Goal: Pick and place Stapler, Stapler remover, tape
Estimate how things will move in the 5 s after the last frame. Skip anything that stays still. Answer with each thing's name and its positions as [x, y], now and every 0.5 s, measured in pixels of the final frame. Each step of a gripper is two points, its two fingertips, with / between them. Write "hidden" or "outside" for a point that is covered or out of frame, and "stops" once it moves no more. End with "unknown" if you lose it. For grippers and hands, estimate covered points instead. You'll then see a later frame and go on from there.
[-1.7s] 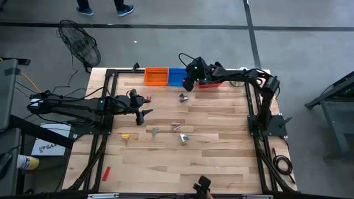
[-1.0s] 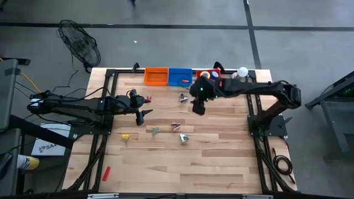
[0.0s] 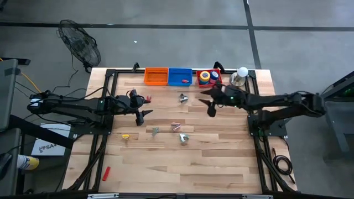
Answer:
robot's left gripper: [150, 102]/[153, 110] [137, 113]/[140, 120] [124, 136]/[129, 141] [121, 157]/[129, 160] [115, 166]/[123, 168] [105, 171]/[114, 173] [105, 170]/[114, 172] [104, 169]/[113, 171] [102, 171]/[111, 172] stops
robot's right gripper: [198, 100]/[200, 94] [205, 93]/[207, 87] [206, 89]/[209, 82] [205, 92]/[207, 85] [204, 95]/[206, 89] [204, 97]/[206, 90] [204, 98]/[205, 92] [205, 99]/[206, 93] stops

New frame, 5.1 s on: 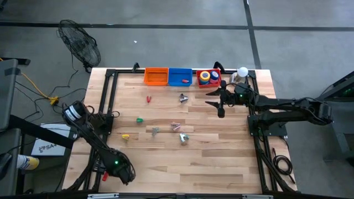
long red stapler: [106, 174] [106, 174] [106, 175] [108, 177] [113, 176] [116, 173] [117, 171] [117, 172] [118, 172] [122, 167] [132, 153]
robot's left gripper: [103, 173]/[112, 175] [103, 174]/[111, 177] [106, 176]/[114, 180] [109, 178]/[117, 182] [113, 176]/[121, 179] [117, 172]/[125, 174] [114, 168]/[122, 171] [112, 169]/[120, 172] [114, 171]/[120, 174] [116, 172]/[119, 173] [123, 169]/[125, 170]

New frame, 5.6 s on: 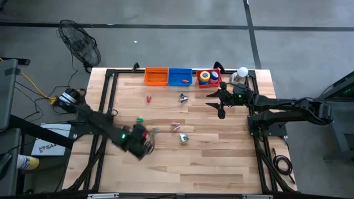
long red stapler: [143, 137] [162, 103] [169, 87] [175, 74] [176, 75] [177, 79] stops
robot's left gripper: [143, 136]/[145, 137] [161, 103]/[162, 105] [167, 82]/[169, 83] [175, 73]/[176, 75] [174, 74]/[176, 76] [173, 71]/[177, 75] [170, 81]/[173, 86] [162, 87]/[166, 92] [158, 92]/[161, 96] [158, 96]/[161, 101] [158, 96]/[161, 101]
robot's right gripper: [205, 103]/[206, 97] [205, 101]/[207, 95] [206, 98]/[207, 92] [205, 95]/[207, 89] [205, 96]/[207, 90] [205, 96]/[207, 90] [204, 99]/[206, 93] [197, 101]/[198, 95] [187, 101]/[188, 93] [184, 103]/[185, 94] [184, 103]/[184, 96]

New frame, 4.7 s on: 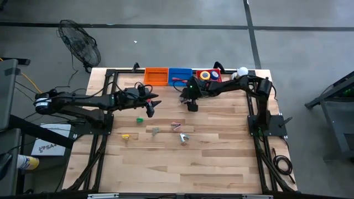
black and silver staple remover: [183, 98] [183, 98] [181, 99] [175, 103] [172, 104] [170, 104] [168, 104] [168, 104] [164, 97] [158, 86] [156, 83]
robot's left gripper: [158, 96]/[161, 101] [158, 96]/[161, 101] [158, 95]/[161, 101] [162, 99]/[164, 105] [166, 102]/[167, 108] [167, 101]/[168, 108] [168, 101]/[169, 108] [168, 103]/[169, 106] [166, 100]/[166, 103] [157, 85]/[159, 87] [152, 76]/[154, 77]
robot's right gripper: [184, 103]/[184, 95] [184, 103]/[184, 97] [182, 101]/[183, 99] [176, 104]/[175, 101] [173, 104]/[173, 102] [171, 107]/[171, 104] [170, 108]/[169, 105] [170, 108]/[169, 105] [171, 103]/[172, 98] [178, 94]/[179, 88] [178, 93]/[180, 87]

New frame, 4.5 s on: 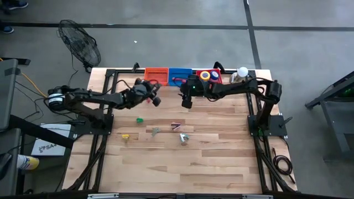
black and silver staple remover: [158, 86] [156, 83] [154, 80] stops
robot's left gripper: [157, 85]/[159, 87] [152, 76]/[154, 77] [149, 75]/[155, 76] [151, 74]/[158, 76] [155, 75]/[162, 79] [158, 77]/[163, 83] stops
robot's right gripper: [178, 94]/[179, 88] [178, 93]/[180, 87] [179, 94]/[181, 88] [179, 94]/[181, 88] [183, 109]/[183, 102] [185, 123]/[183, 117] [183, 126]/[181, 120] [183, 126]/[181, 119] [183, 124]/[181, 118] [182, 126]/[180, 120] [178, 130]/[177, 124]

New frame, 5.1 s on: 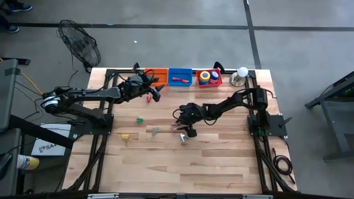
pink staple remover: [176, 127] [176, 128] [176, 117] [176, 103] [174, 103] [173, 103] [173, 103] [173, 103] [172, 101] [168, 93] [159, 80]
robot's left gripper: [159, 79]/[164, 85] [159, 79]/[164, 85] [163, 85]/[166, 93] [168, 96]/[169, 105] [171, 98]/[172, 107] [172, 98]/[173, 107] [172, 99]/[172, 106] [172, 102]/[172, 105] [171, 100]/[172, 103] [167, 92]/[168, 95] [157, 79]/[159, 81]
robot's right gripper: [178, 131]/[176, 125] [177, 130]/[176, 126] [177, 119]/[177, 116] [176, 106]/[177, 103] [174, 105]/[174, 102] [173, 105]/[173, 102] [173, 105]/[173, 102] [173, 106]/[173, 102] [175, 102]/[176, 98] [182, 101]/[183, 97] [184, 97]/[185, 93]

